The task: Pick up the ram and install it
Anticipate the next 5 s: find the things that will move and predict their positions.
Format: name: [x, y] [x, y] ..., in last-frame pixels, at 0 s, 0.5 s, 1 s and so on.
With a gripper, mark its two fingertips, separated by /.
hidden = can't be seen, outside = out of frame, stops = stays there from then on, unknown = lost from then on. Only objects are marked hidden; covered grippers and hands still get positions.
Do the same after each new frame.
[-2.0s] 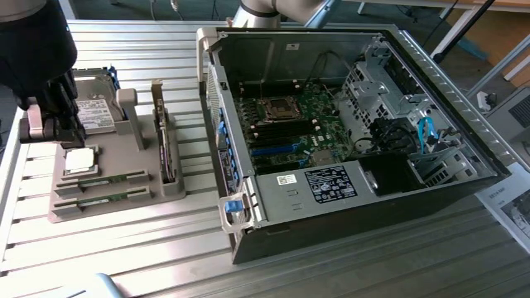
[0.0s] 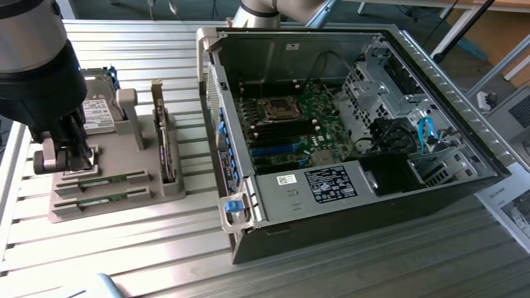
black robot gripper: [81, 171]/[79, 161] [83, 175]/[81, 165] [85, 179]/[83, 169] [87, 183]/[85, 173] [88, 185]/[87, 175] [90, 187]/[89, 177] stops

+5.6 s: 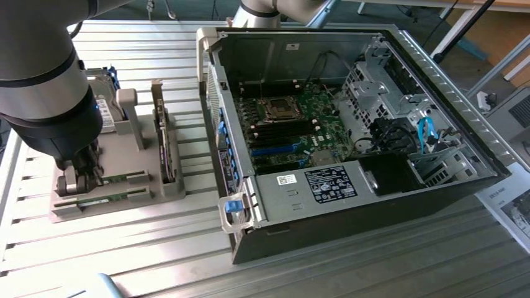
black robot gripper: [94, 186]/[93, 176] [94, 186]/[93, 176] [95, 187]/[94, 178] [97, 190]/[95, 180] [98, 191]/[97, 182] [100, 193]/[98, 184] [101, 194]/[99, 185] [102, 194]/[100, 185] [105, 194]/[104, 185] stops

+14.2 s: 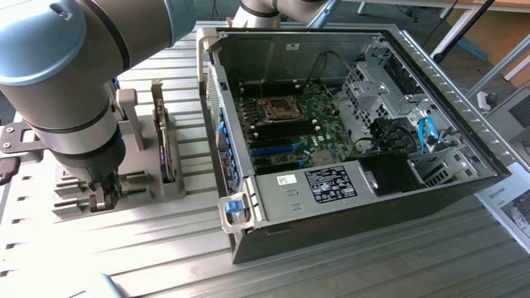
green RAM stick: [102, 199] [101, 199] [101, 198] [100, 198] [100, 197] [98, 195] [96, 192] [95, 189] [93, 187] [90, 184] [89, 182]
black robot gripper: [113, 197]/[112, 195] [112, 196]/[111, 194] [112, 196]/[111, 193] [112, 195]/[111, 193] [111, 195]/[110, 192] [110, 193]/[109, 190] [109, 190]/[108, 187] [107, 187]/[106, 185] [106, 184]/[105, 182] [104, 182]/[103, 180] [103, 180]/[102, 177]

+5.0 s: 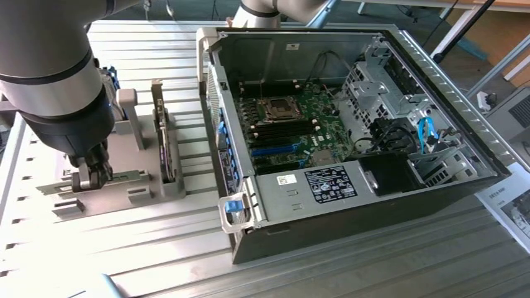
green RAM stick: [89, 182] [86, 179] [83, 175] [80, 171] [78, 168] [76, 163] [73, 158] [69, 152] [66, 147] [63, 143] [61, 140]
black robot gripper: [103, 180]/[102, 177] [101, 176]/[100, 174] [99, 172]/[98, 170] [97, 168]/[96, 166] [95, 165]/[94, 162] [93, 160]/[92, 157] [90, 154]/[90, 152] [88, 149]/[87, 146] [85, 143]/[84, 141] [83, 139]/[82, 137] [81, 136]/[80, 133]

